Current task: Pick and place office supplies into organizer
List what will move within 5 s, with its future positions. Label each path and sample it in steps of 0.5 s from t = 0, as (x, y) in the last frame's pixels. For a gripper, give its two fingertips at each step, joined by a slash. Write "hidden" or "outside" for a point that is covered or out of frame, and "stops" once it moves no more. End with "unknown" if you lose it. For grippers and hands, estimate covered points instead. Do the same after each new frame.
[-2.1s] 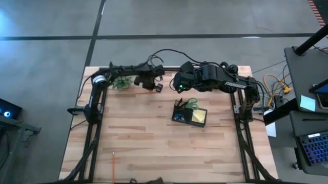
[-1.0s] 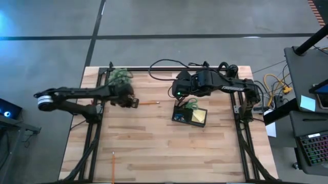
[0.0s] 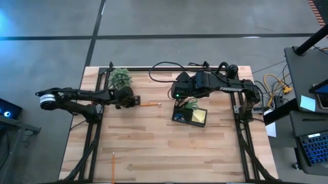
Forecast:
robot's right gripper: (187, 85)/(187, 84) (187, 84)/(187, 84) (187, 84)/(187, 84) (186, 85)/(187, 84) (168, 101)/(169, 100) (162, 112)/(162, 106) (161, 107)/(161, 102) (162, 105)/(162, 100) (161, 105)/(162, 100) stops

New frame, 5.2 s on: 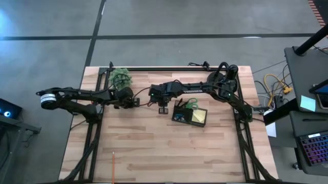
orange pencil: (148, 104) (148, 103) (151, 100) (164, 94) (177, 94) (192, 94) (197, 99) (195, 102) (192, 104) (189, 106) (187, 107)
robot's right gripper: (160, 104)/(161, 103) (161, 104)/(161, 103) (166, 97)/(166, 96) (182, 89)/(181, 88) (190, 91)/(189, 90) (207, 89)/(206, 88) (212, 93)/(212, 92) (211, 97)/(211, 96) (207, 100)/(207, 99) (203, 107)/(201, 103) (199, 104)/(196, 98)

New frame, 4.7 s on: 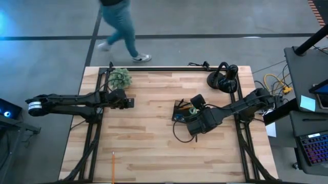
orange pencil: (113, 168) (113, 168) (113, 168) (113, 168) (113, 168) (113, 168) (113, 168) (113, 168) (119, 163) (134, 150) (149, 137)
robot's left gripper: (133, 104)/(133, 104) (129, 111)/(129, 111) (121, 132)/(121, 132) (112, 153)/(112, 153) (105, 154)/(105, 154) (107, 158)/(111, 158) (111, 157)/(116, 157) (112, 156)/(115, 156) (114, 155)/(114, 155) (124, 141)/(124, 141) (141, 103)/(141, 103)
robot's right gripper: (203, 108)/(199, 102) (197, 109)/(198, 100) (198, 116)/(204, 109) (201, 116)/(207, 110) (201, 116)/(207, 110) (201, 116)/(206, 110) (201, 116)/(206, 110) (201, 115)/(206, 109) (201, 115)/(206, 109) (201, 114)/(206, 108) (207, 105)/(213, 100)

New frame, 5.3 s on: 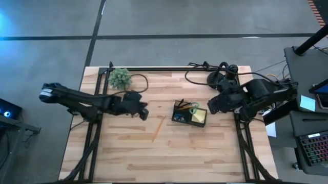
orange pencil: (158, 129) (165, 132) (165, 133) (165, 133) hidden (148, 125) (149, 127) (151, 127) (152, 126) stops
robot's left gripper: (147, 103)/(147, 103) (159, 116)/(163, 118) (164, 123)/(170, 126) (167, 121)/(170, 124) (163, 119)/(164, 121) (159, 120)/(161, 122) (160, 120)/(160, 120) (162, 118)/(162, 118) (163, 110)/(163, 110) (143, 130)/(145, 131) (140, 135)/(140, 135)
robot's right gripper: (210, 101)/(217, 97) (209, 104)/(216, 100) (210, 104)/(217, 100) (210, 104)/(217, 100) (210, 104)/(217, 100) (210, 104)/(217, 99) (210, 104)/(217, 100) (210, 104)/(217, 99) (210, 104)/(217, 99) (210, 112)/(216, 108) (202, 116)/(208, 111)

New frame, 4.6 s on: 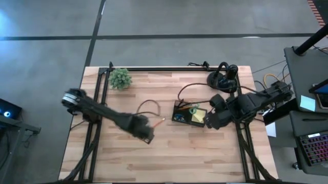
robot's right gripper: (209, 114)/(215, 110) (201, 116)/(206, 111) (200, 114)/(205, 111) (200, 114)/(205, 110) (201, 114)/(205, 110) (198, 111)/(202, 107) (180, 121)/(180, 114) (172, 122)/(169, 115) (167, 122)/(164, 116) (165, 118)/(163, 112) (166, 119)/(164, 113)

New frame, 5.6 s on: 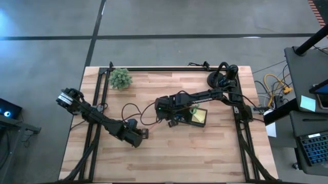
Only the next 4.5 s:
orange pencil: (155, 126) (155, 126) (155, 126) (155, 124) (154, 120) (156, 111) (171, 101) (192, 99) (202, 101) (194, 95)
robot's left gripper: (142, 136)/(142, 136) (142, 136)/(142, 136) (142, 136)/(142, 136) (142, 136)/(142, 136) (140, 134)/(140, 134) (137, 124)/(137, 124) (133, 120)/(133, 120) stops
robot's right gripper: (164, 117)/(163, 114) (166, 119)/(165, 116) (165, 118)/(163, 115) (164, 118)/(164, 116) (164, 117)/(164, 117) (167, 109)/(167, 109) (185, 98)/(185, 98) (200, 98)/(200, 98) (216, 101)/(216, 101) (208, 93)/(208, 93)

